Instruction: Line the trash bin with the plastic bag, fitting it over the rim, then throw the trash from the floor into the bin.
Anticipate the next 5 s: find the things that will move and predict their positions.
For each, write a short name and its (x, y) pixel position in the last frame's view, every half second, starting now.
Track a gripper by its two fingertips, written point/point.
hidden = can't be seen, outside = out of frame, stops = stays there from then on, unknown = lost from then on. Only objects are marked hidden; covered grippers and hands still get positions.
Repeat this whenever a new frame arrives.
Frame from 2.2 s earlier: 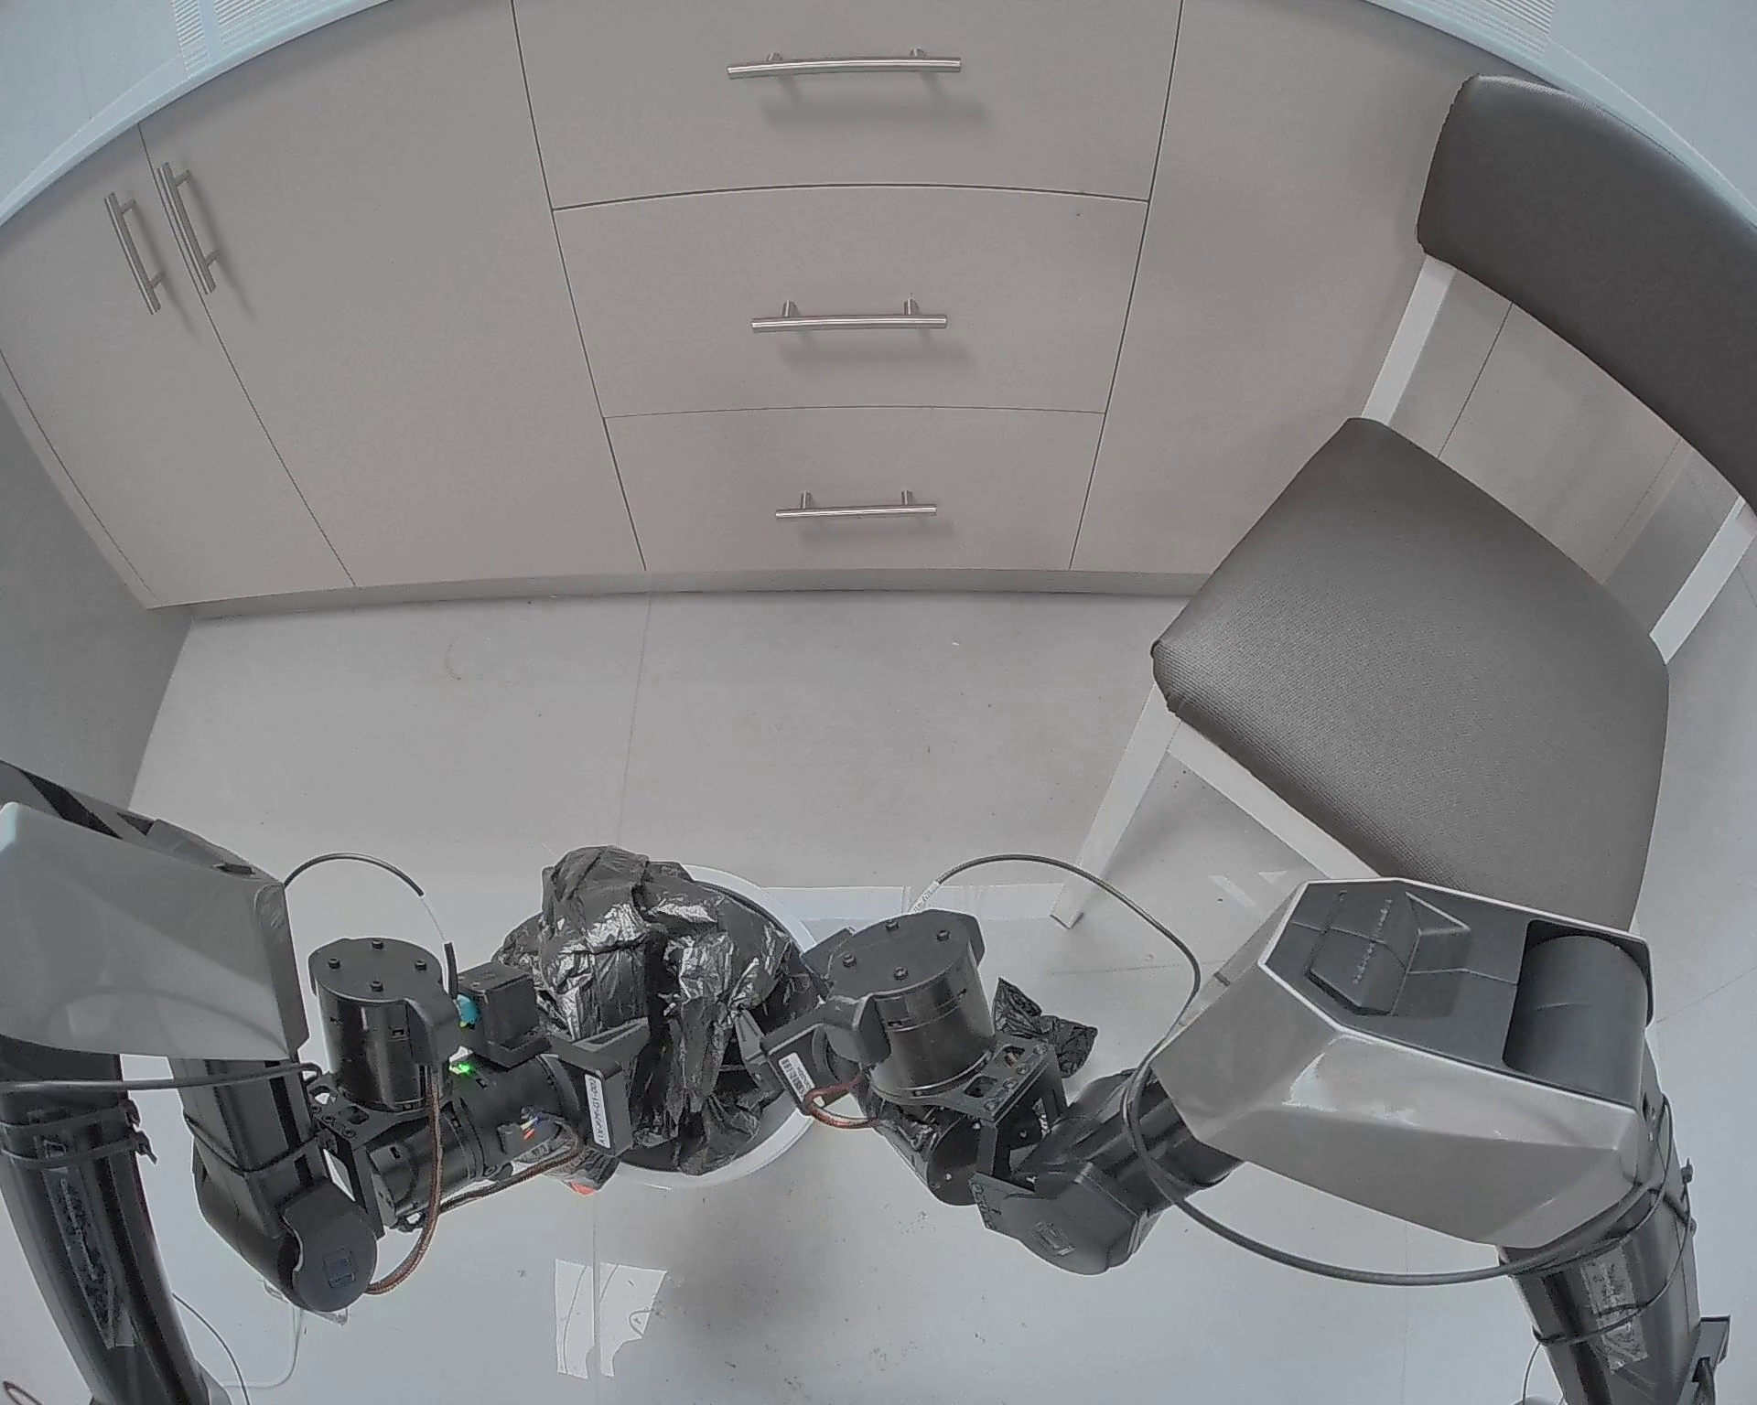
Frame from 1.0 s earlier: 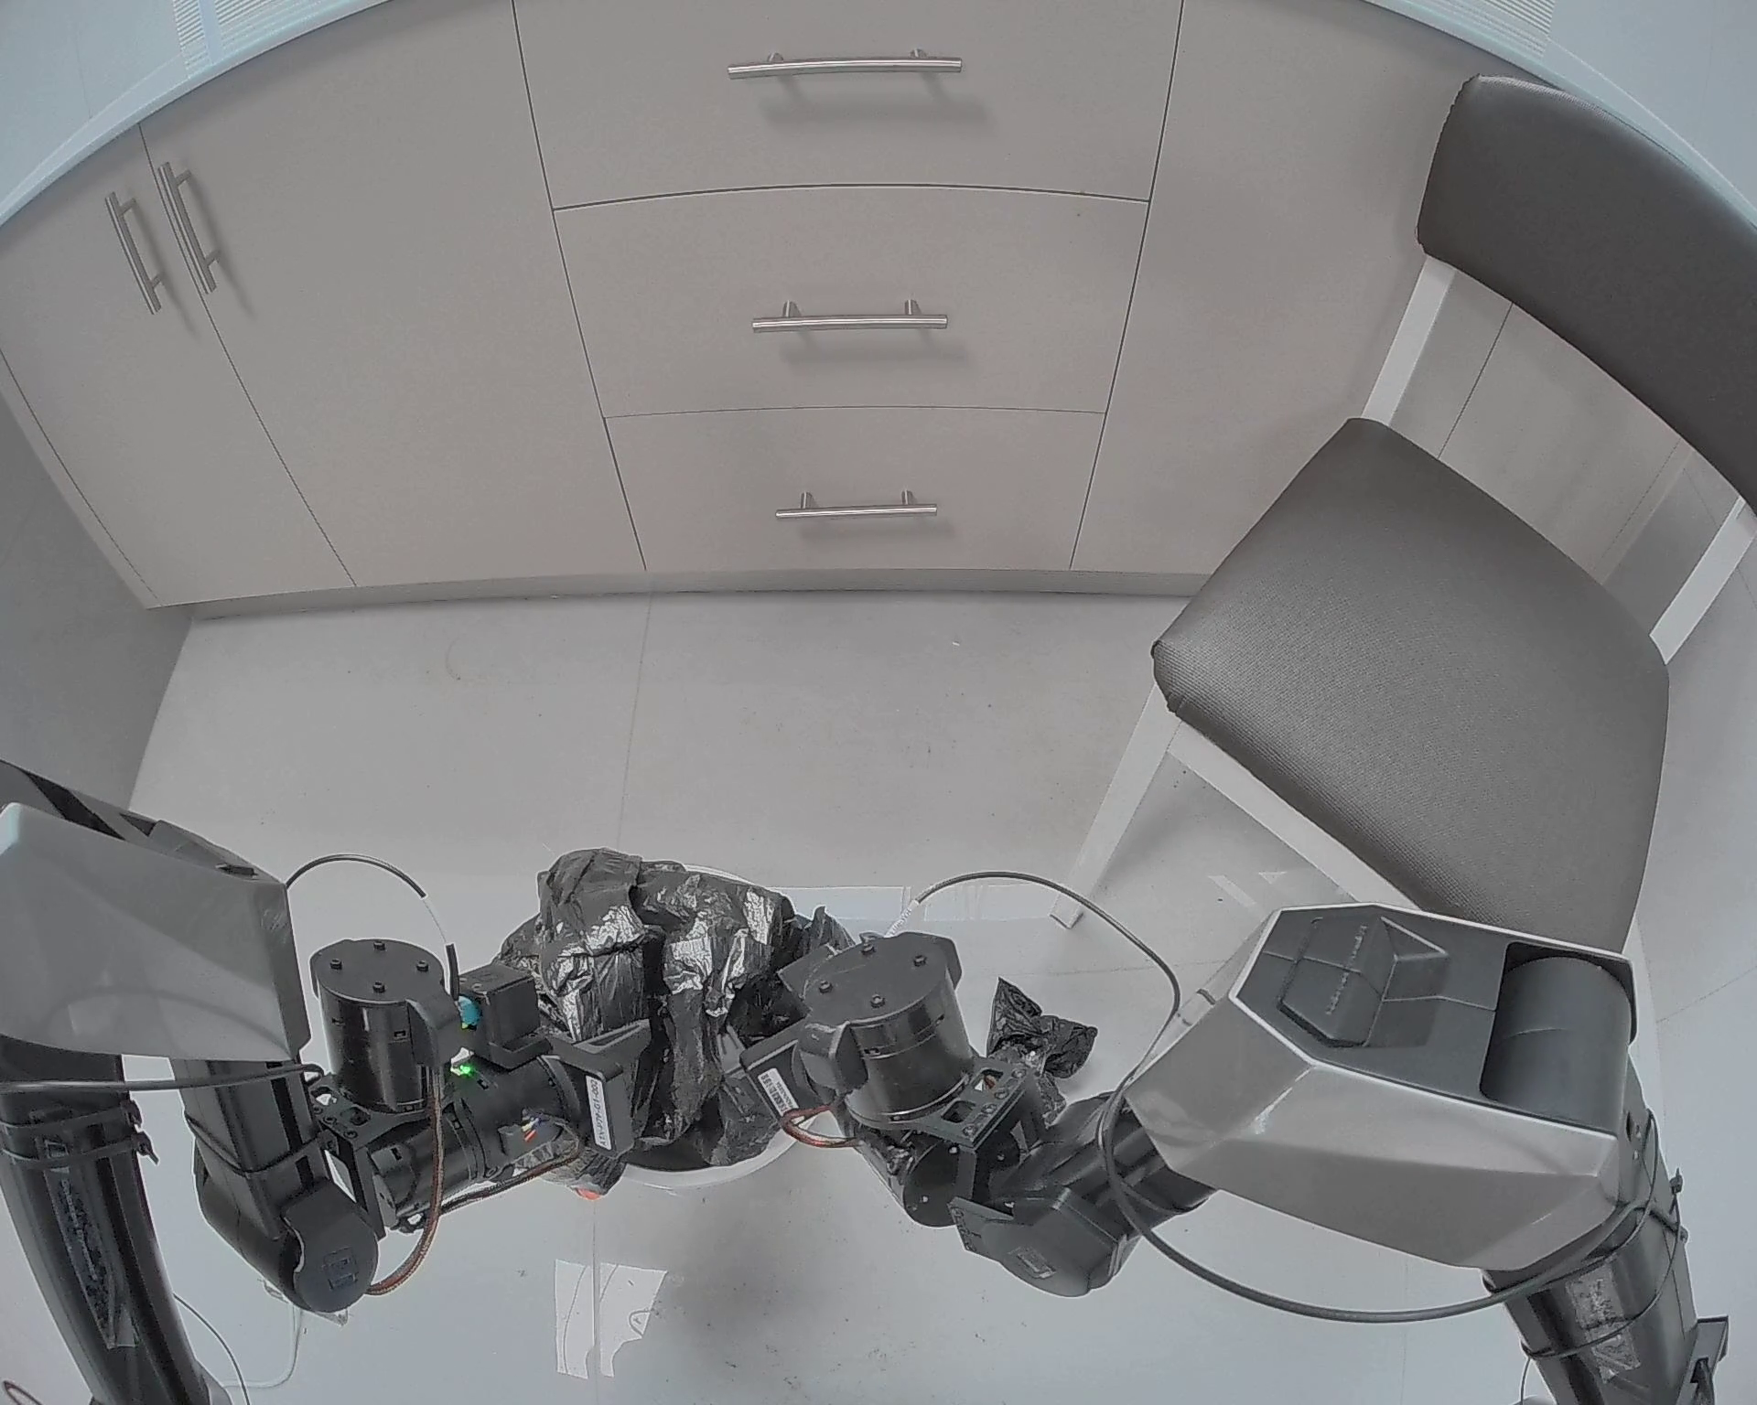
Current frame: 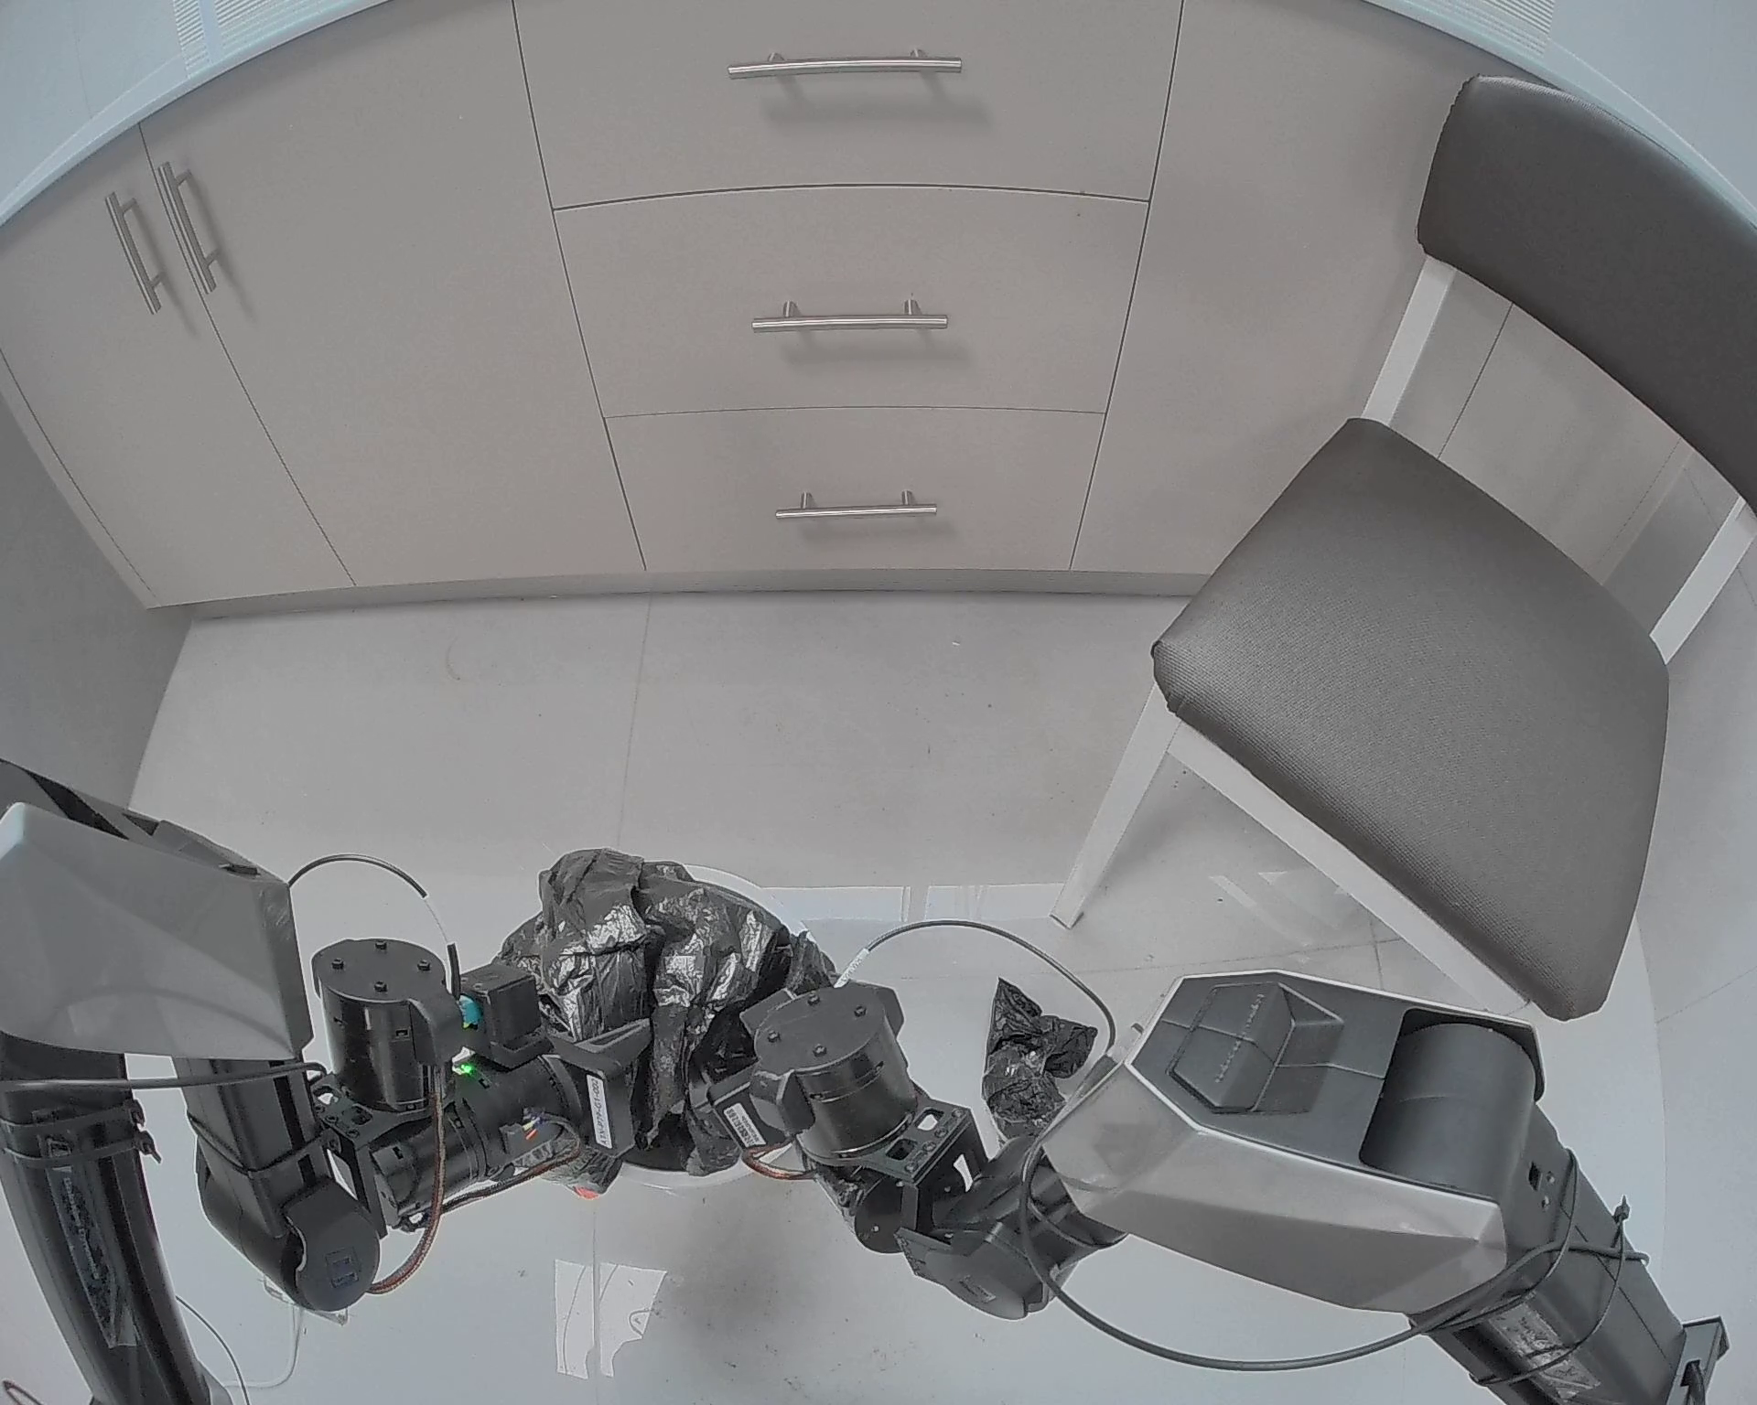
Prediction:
robot's right gripper: (693, 1040)/(821, 969) (683, 1056)/(806, 987) (696, 1070)/(817, 1000) (709, 1040)/(843, 970) (722, 977)/(862, 911) (740, 1001)/(880, 933) (732, 925)/(883, 865) (754, 926)/(896, 873) (761, 970)/(894, 917) (742, 993)/(868, 940) (742, 982)/(869, 928)

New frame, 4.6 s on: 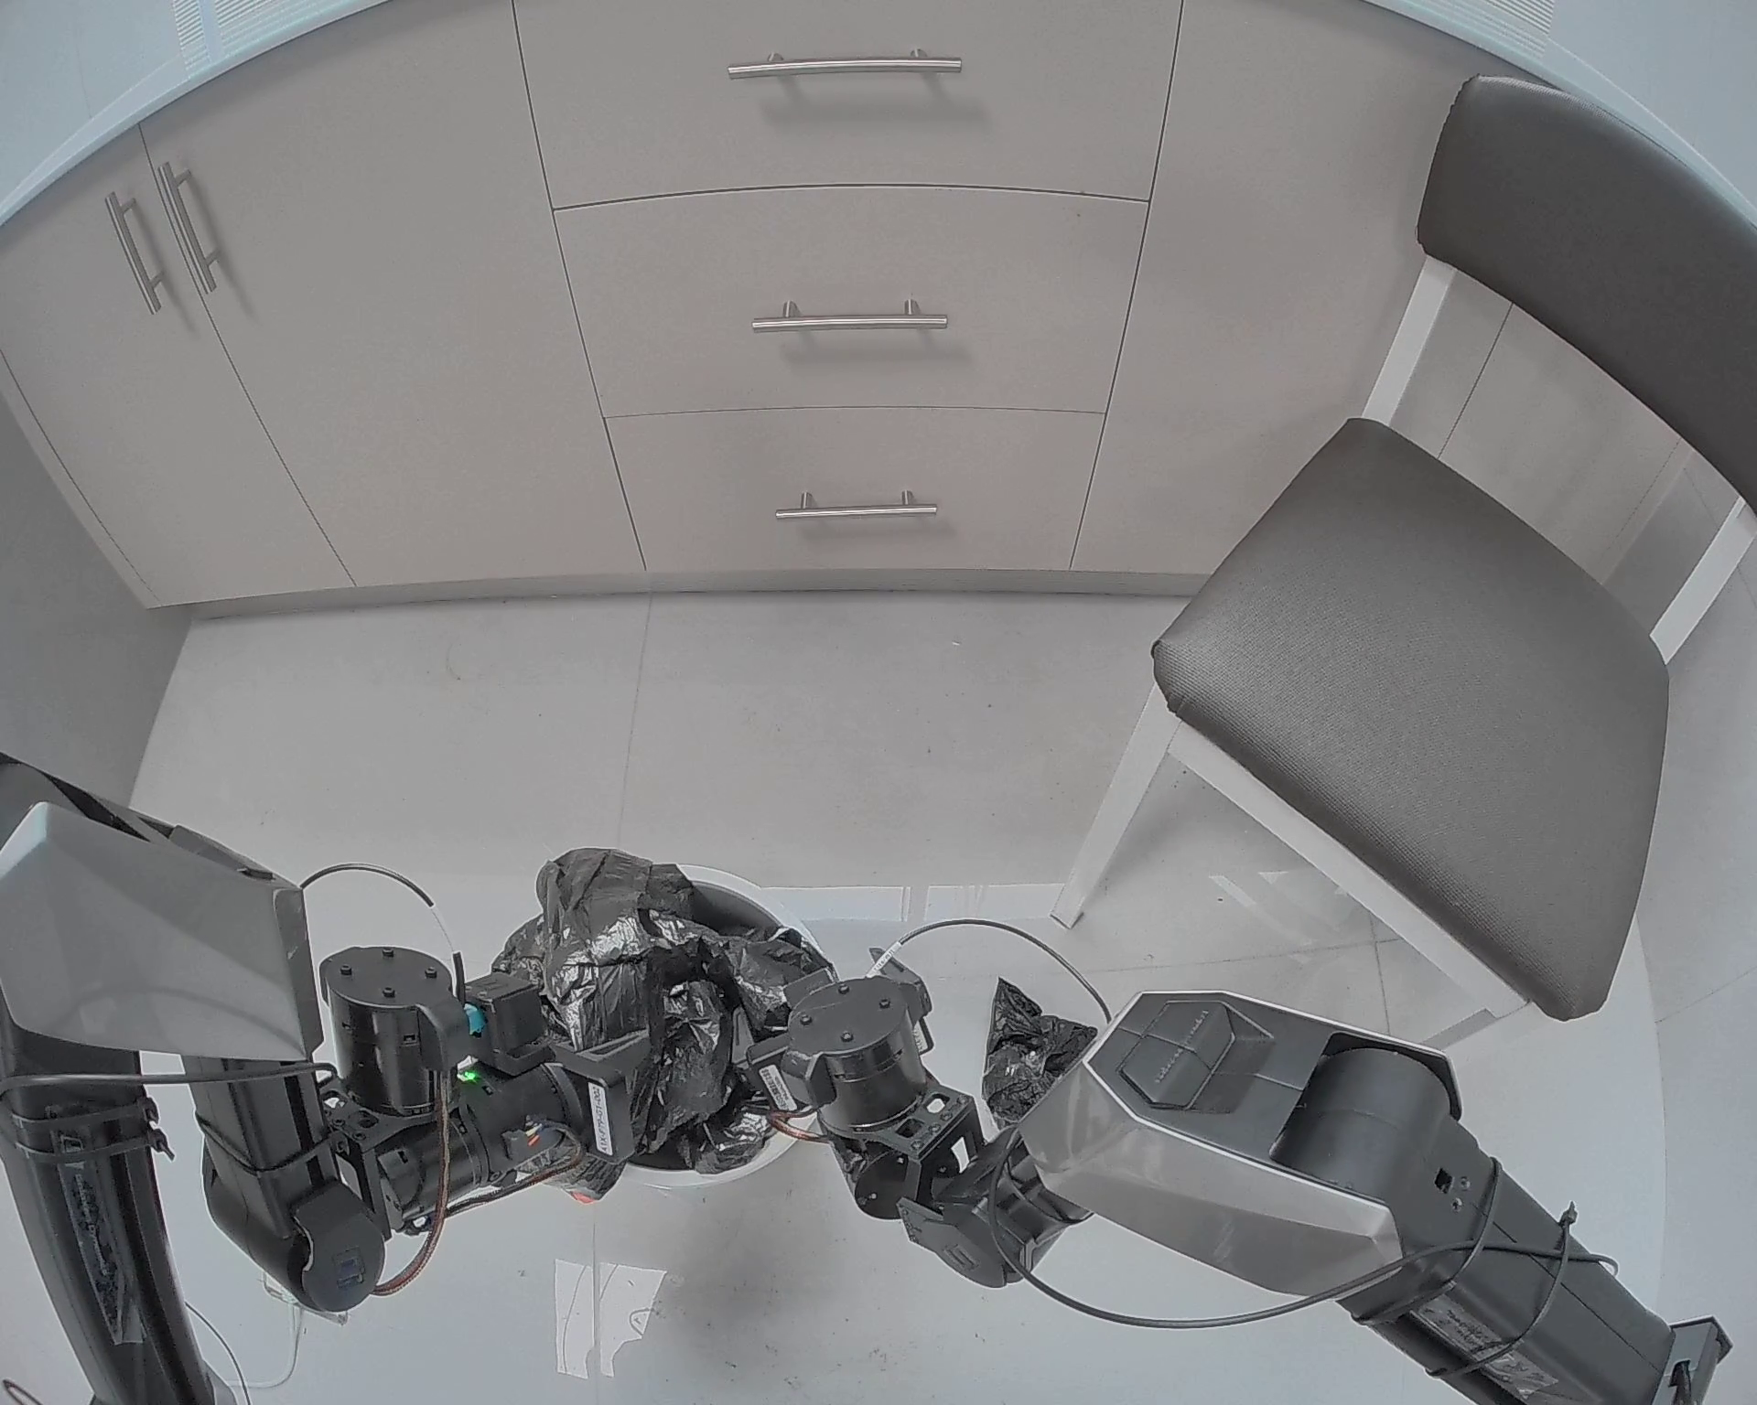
robot's left gripper: (640, 1041)/(645, 1043) (640, 1042)/(646, 1044) (640, 1043)/(646, 1045) (641, 1045)/(647, 1047) (642, 1046)/(648, 1048) (643, 1047)/(649, 1048) (644, 1045)/(649, 1047) (644, 1052)/(650, 1054) (706, 1101)/(712, 1104) (727, 1119)/(732, 1121) (691, 1055)/(696, 1057)
robot's right gripper: (742, 997)/(868, 944) (749, 988)/(876, 933) (767, 1003)/(906, 941) (799, 970)/(941, 912) (801, 978)/(935, 925) (783, 1014)/(909, 960) (767, 1016)/(892, 962) (776, 1016)/(915, 960) (858, 892)/(1008, 853) (811, 878)/(961, 834) (854, 1018)/(1000, 961)

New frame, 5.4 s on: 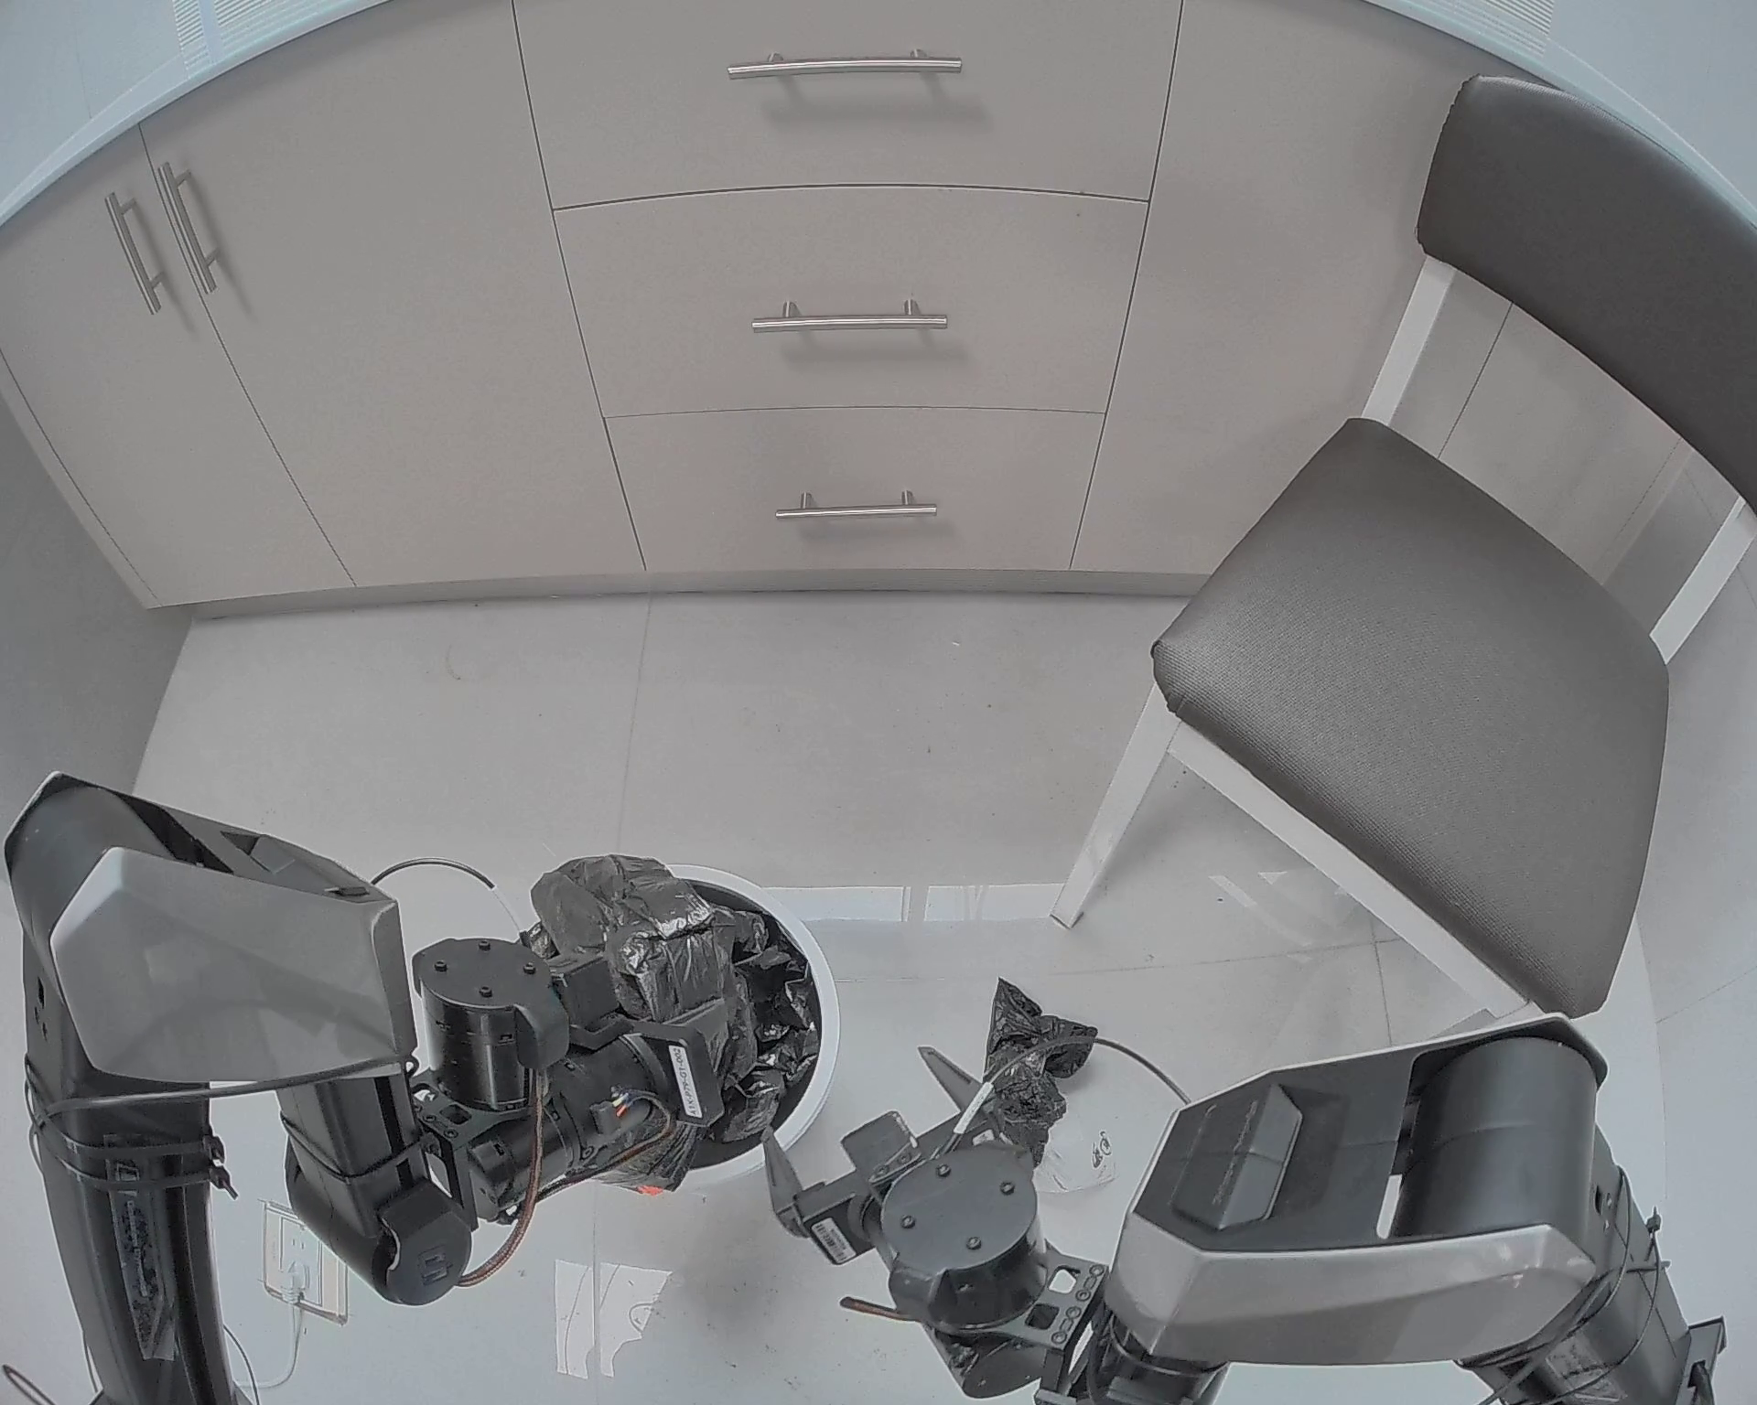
robot's left gripper: (717, 1009)/(722, 1009) (736, 1017)/(741, 1018) (727, 1014)/(733, 1014) (723, 1012)/(729, 1012) (721, 1011)/(727, 1011) (716, 1007)/(722, 1007) (715, 1005)/(720, 1006) (714, 1001)/(725, 1001) (659, 990)/(786, 1002) (573, 905)/(701, 914) (519, 879)/(646, 893)
robot's right gripper: (770, 1118)/(916, 1044) (667, 1151)/(812, 1073) (617, 1115)/(761, 1045) (628, 1087)/(775, 1025) (652, 1051)/(800, 1002) (681, 1039)/(831, 996) (698, 1036)/(847, 993) (705, 1024)/(854, 983) (722, 1008)/(871, 970) (760, 991)/(906, 957) (835, 943)/(978, 917)

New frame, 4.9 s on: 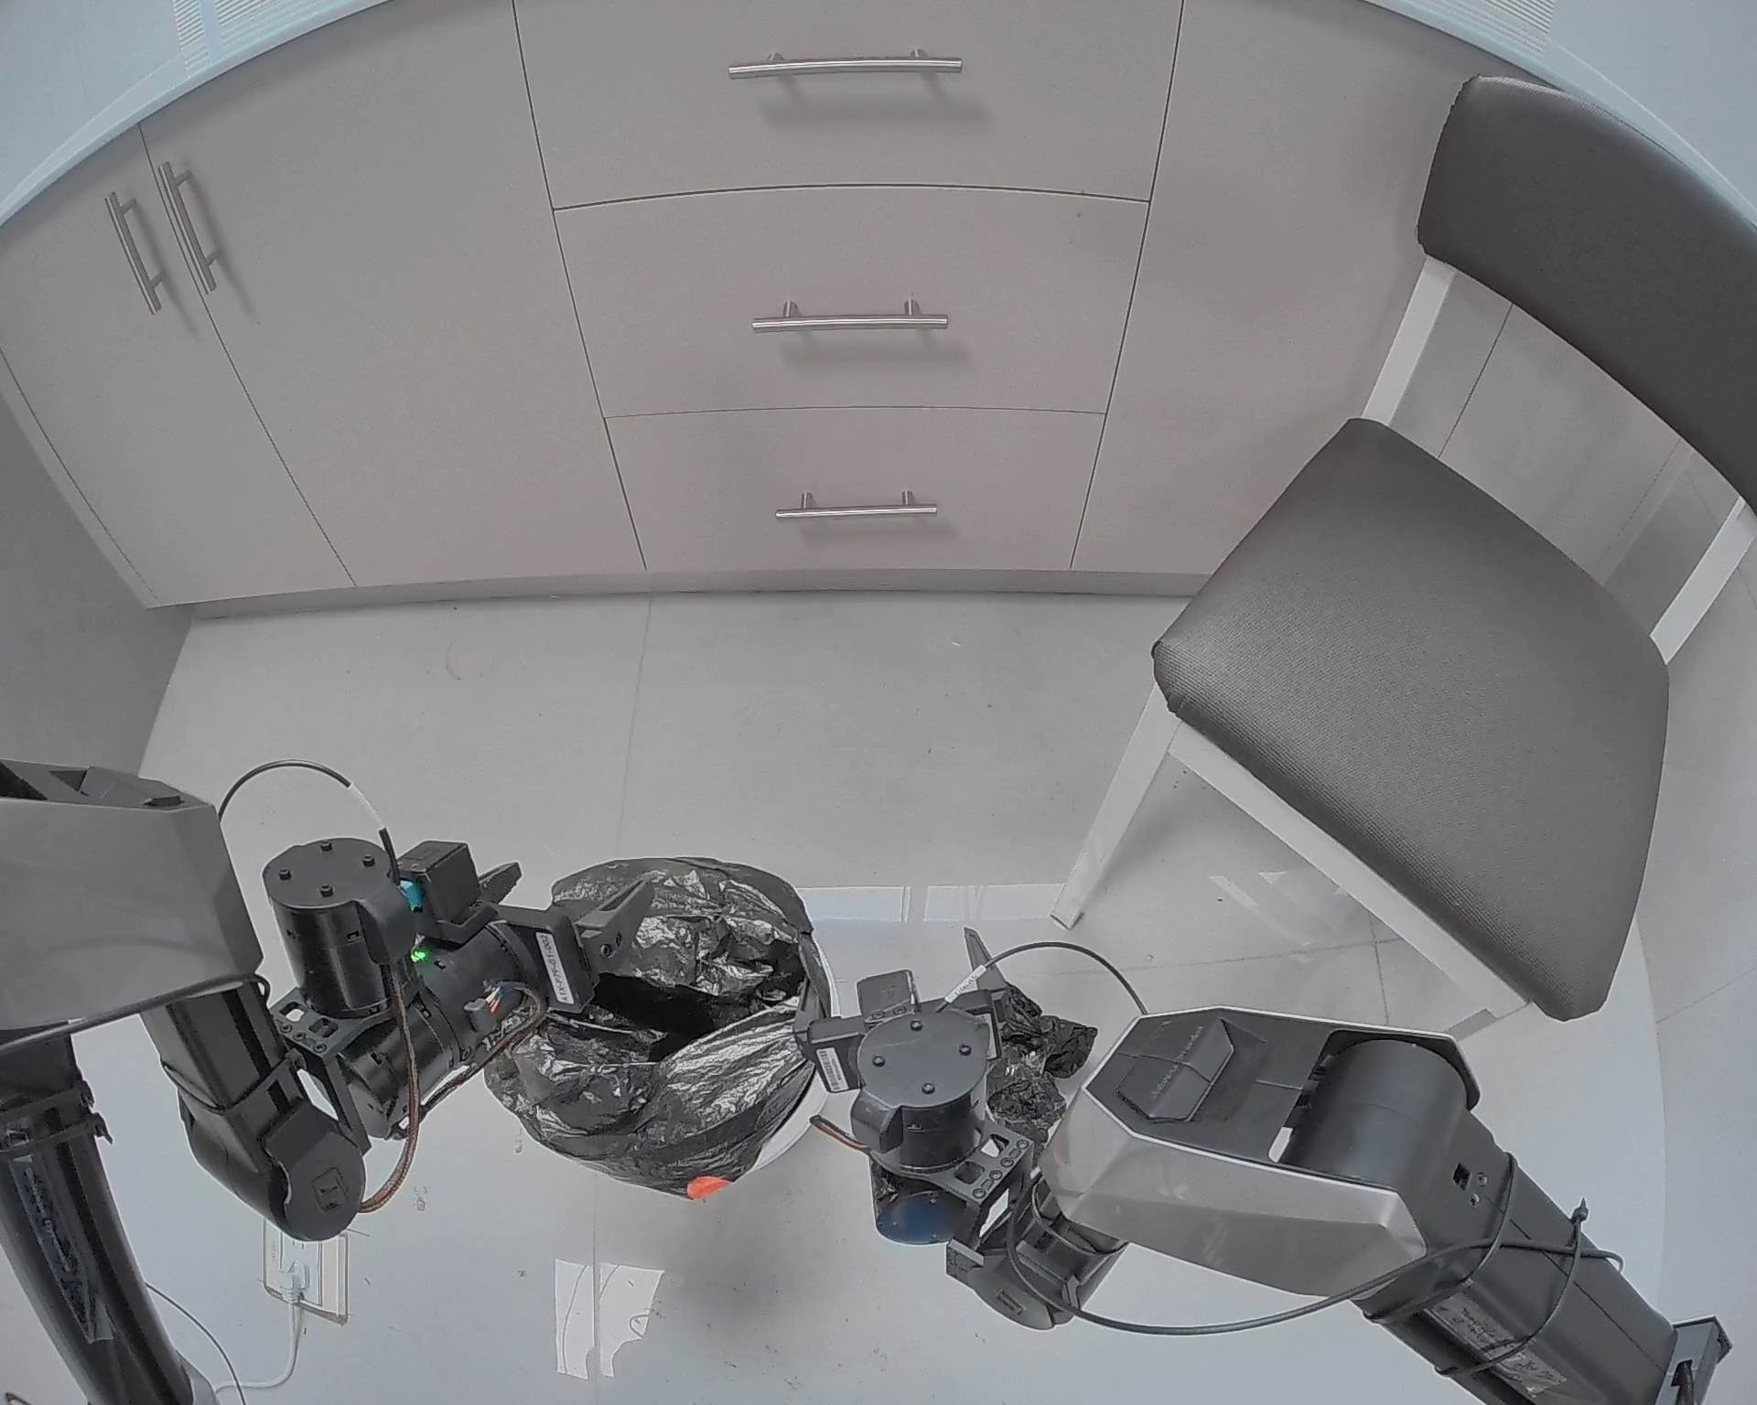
robot's left gripper: (519, 874)/(646, 885) (524, 904)/(649, 920) stops
robot's right gripper: (822, 952)/(964, 924) (871, 940)/(1011, 917) (869, 999)/(1010, 969) (836, 1079)/(977, 1037) (835, 1134)/(973, 1080) (746, 1080)/(892, 1030) (708, 1099)/(845, 1046) (742, 1138)/(873, 1077) (740, 1079)/(879, 1017) (712, 936)/(855, 886) (711, 918)/(846, 870)

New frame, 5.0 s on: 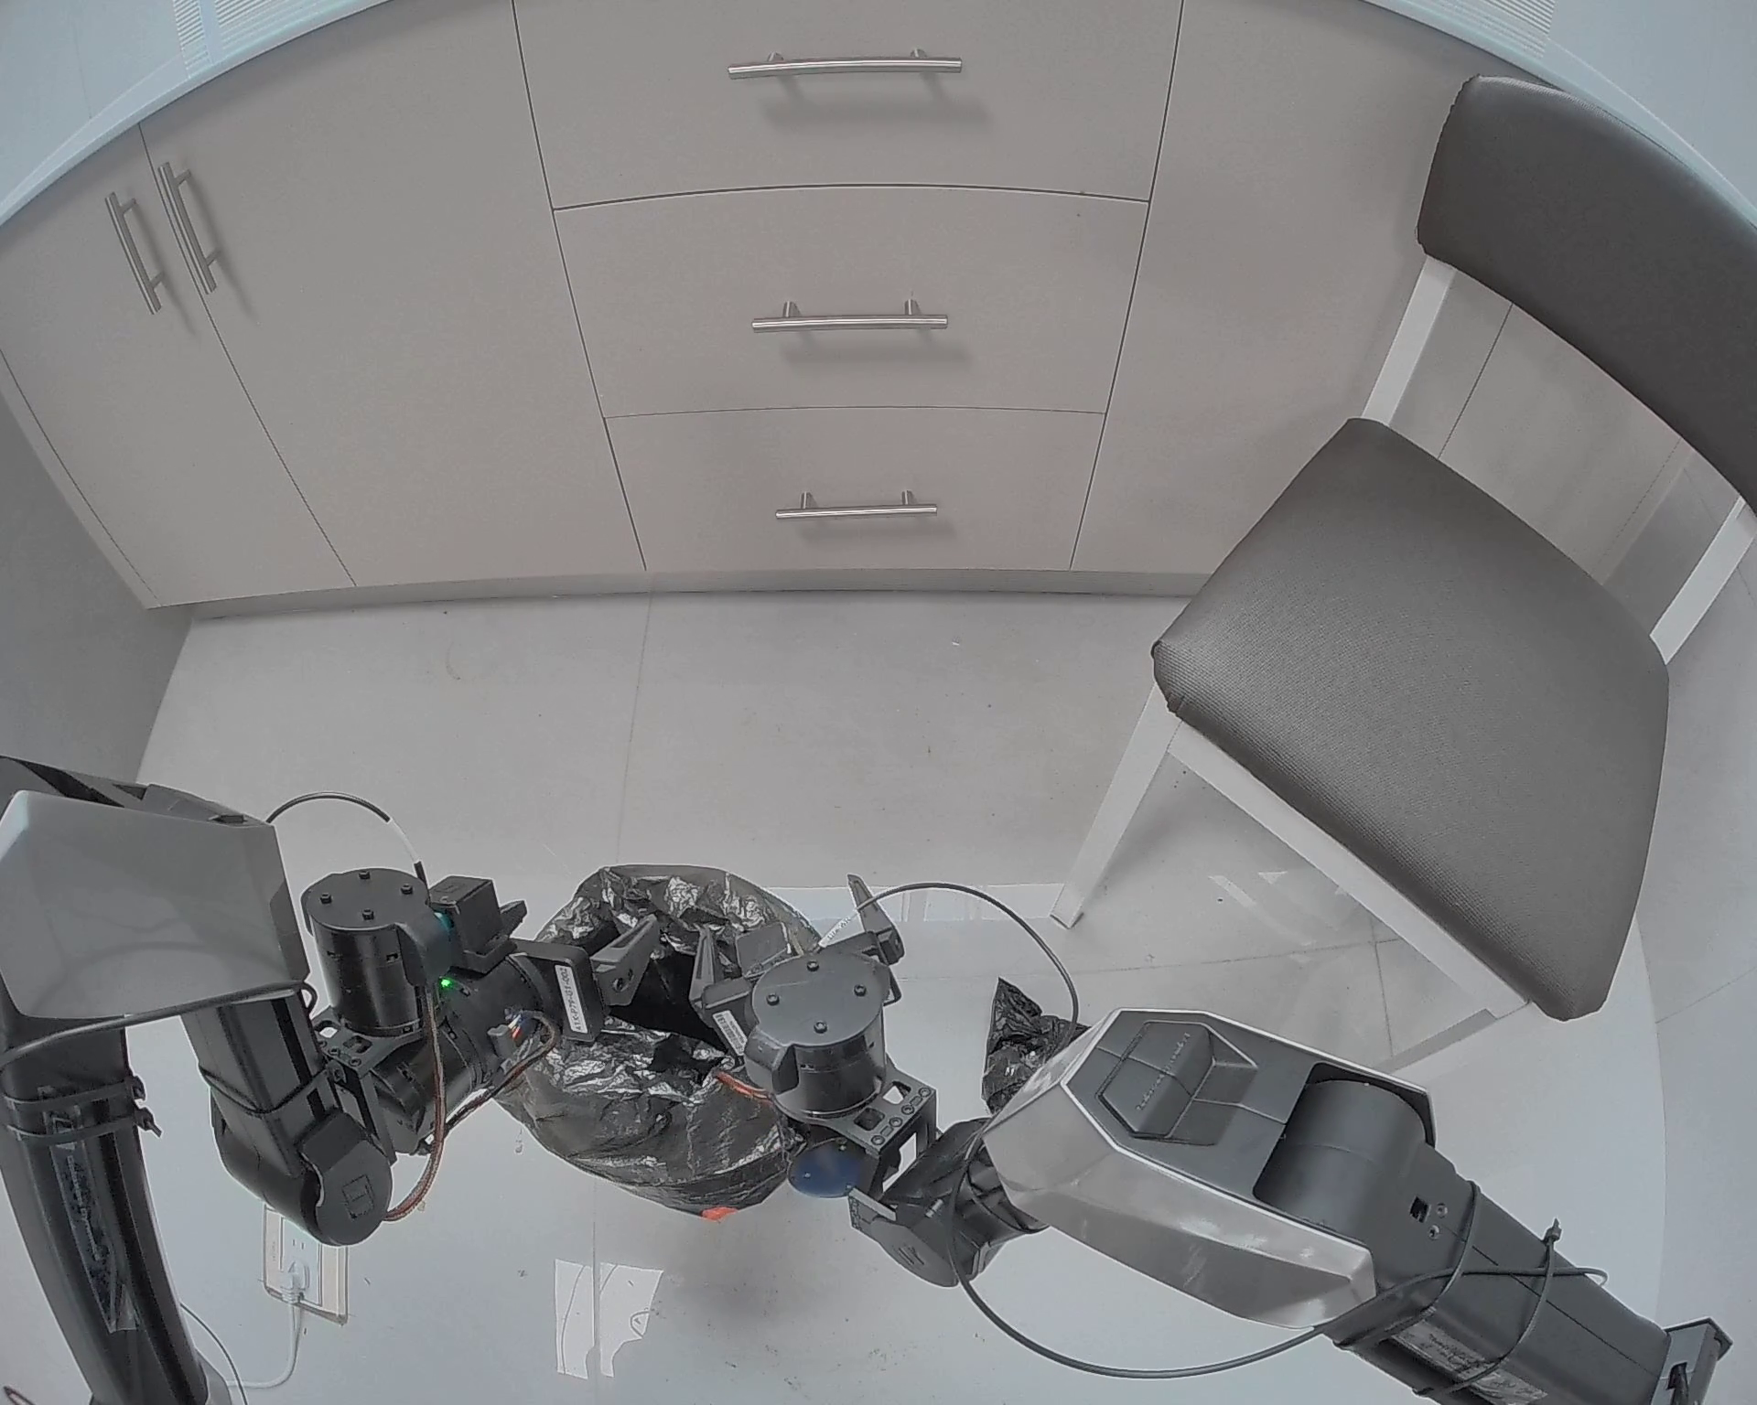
robot's left gripper: (526, 911)/(651, 926) (526, 911)/(651, 926) (527, 913)/(651, 927) (528, 917)/(653, 932) (529, 918)/(653, 933) (528, 918)/(653, 933) (528, 918)/(653, 933) (530, 920)/(654, 935) (530, 921)/(654, 936) (528, 923)/(652, 938) (495, 887)/(615, 887)
robot's right gripper: (711, 918)/(846, 870) (747, 869)/(881, 830) (816, 851)/(944, 818) (751, 877)/(887, 836) (644, 1015)/(780, 953) (647, 1064)/(771, 995) (712, 1101)/(828, 1026) (752, 1081)/(871, 1007) (731, 990)/(863, 927) (780, 1005)/(906, 945) (795, 882)/(944, 827)

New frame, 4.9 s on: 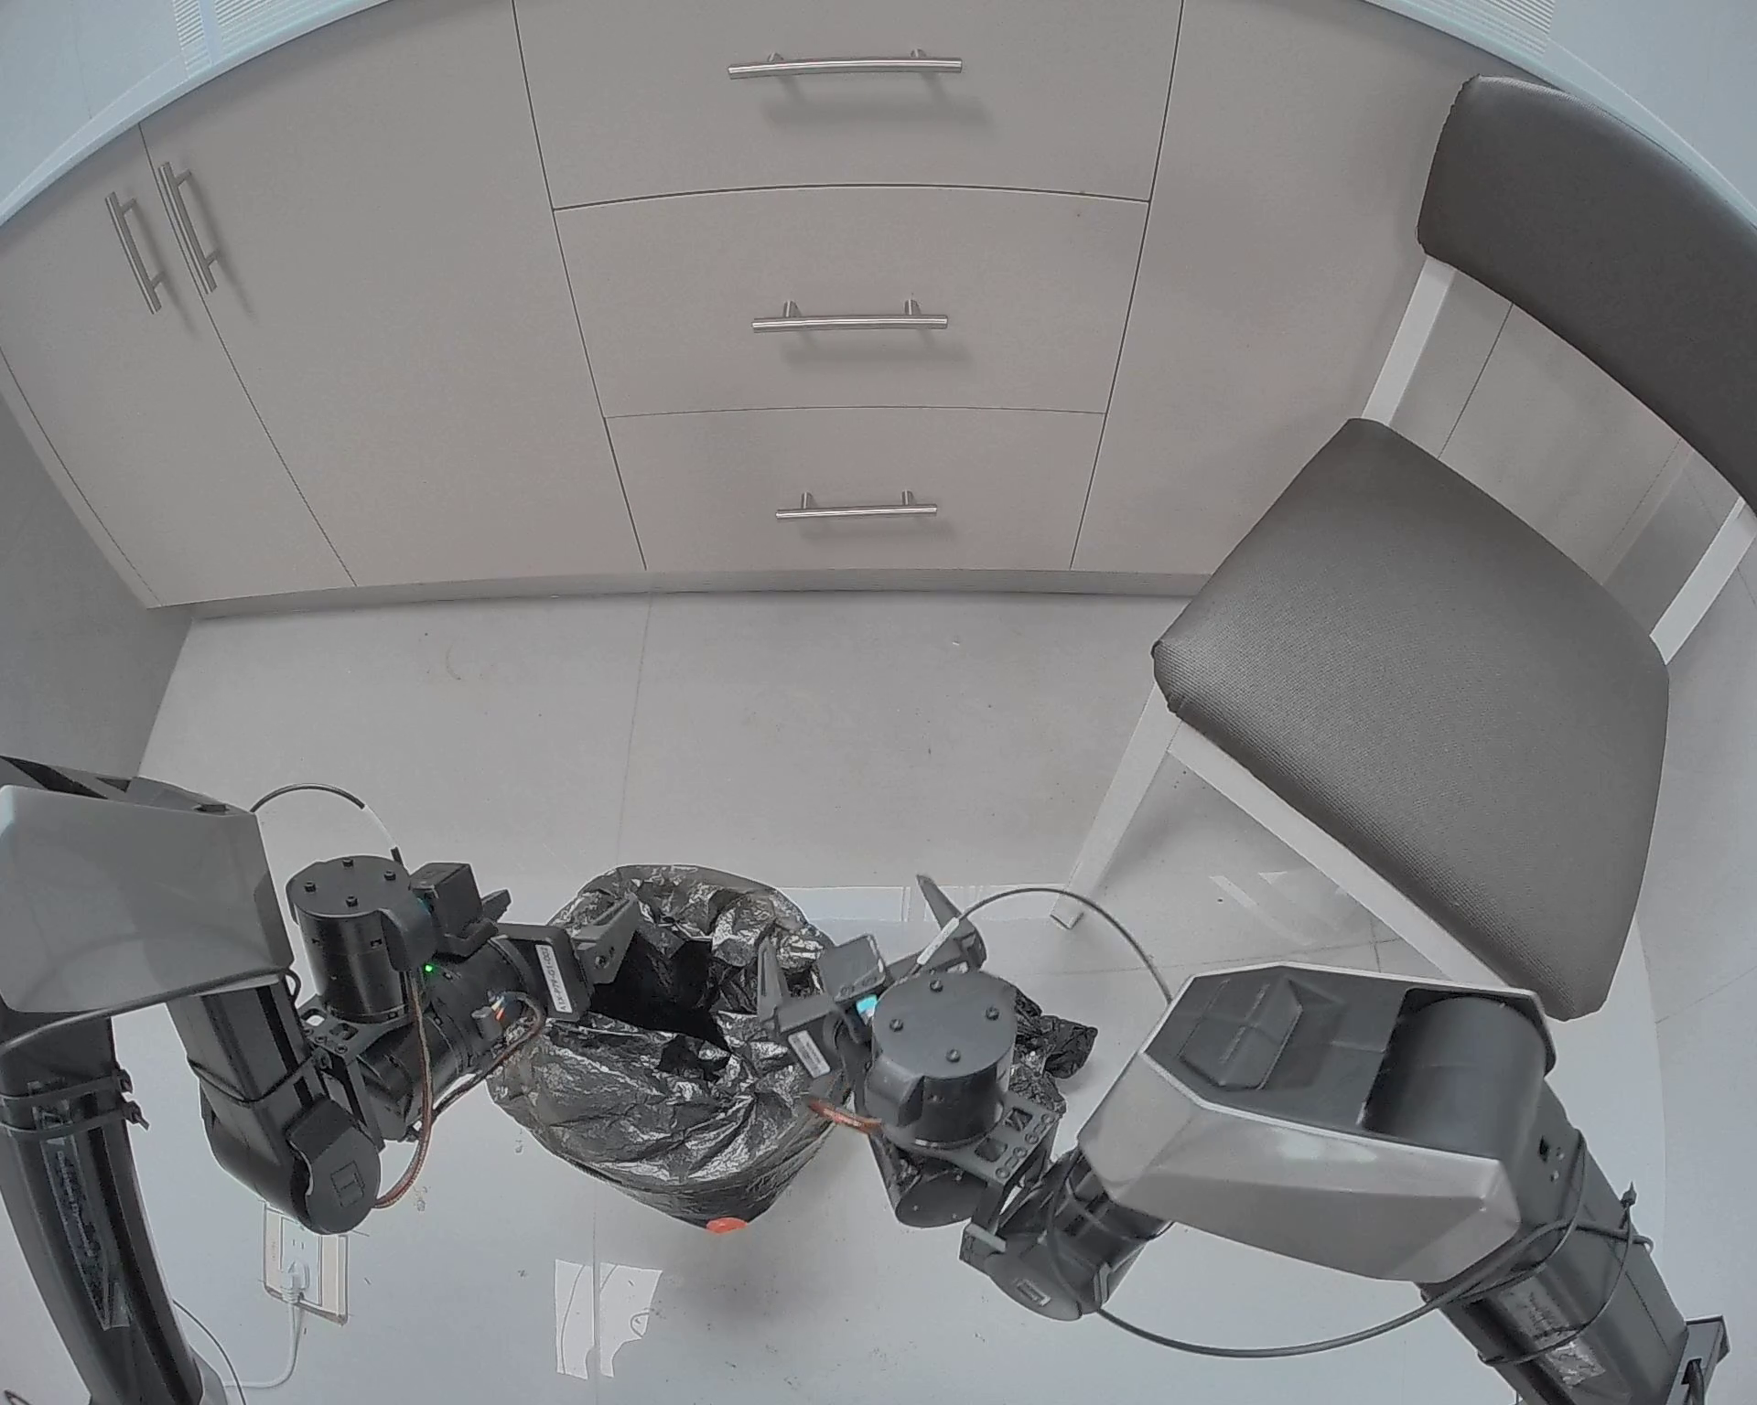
crumpled black and clear plastic trash: (1040, 1087) (1040, 1087) (1040, 1087) (1040, 1087) (1046, 1125) (1051, 1158) (1056, 1169) (1059, 1172) (1071, 1174) stops
robot's left gripper: (509, 899)/(631, 904) (462, 866)/(578, 847) (446, 839)/(558, 814) (459, 863)/(572, 842) (468, 870)/(581, 851) (465, 868)/(578, 849) (452, 864)/(563, 842) stops
robot's right gripper: (774, 928)/(919, 870) (856, 769)/(995, 723) (918, 820)/(1028, 771) (1020, 1002)/(1100, 937) (1025, 1044)/(1100, 976) (997, 1100)/(1066, 1024) (964, 1140)/(1028, 1058) (958, 1148)/(1021, 1065) (994, 1201)/(1046, 1112) (1020, 1165)/(1035, 1143) (1019, 1155)/(1021, 1151)

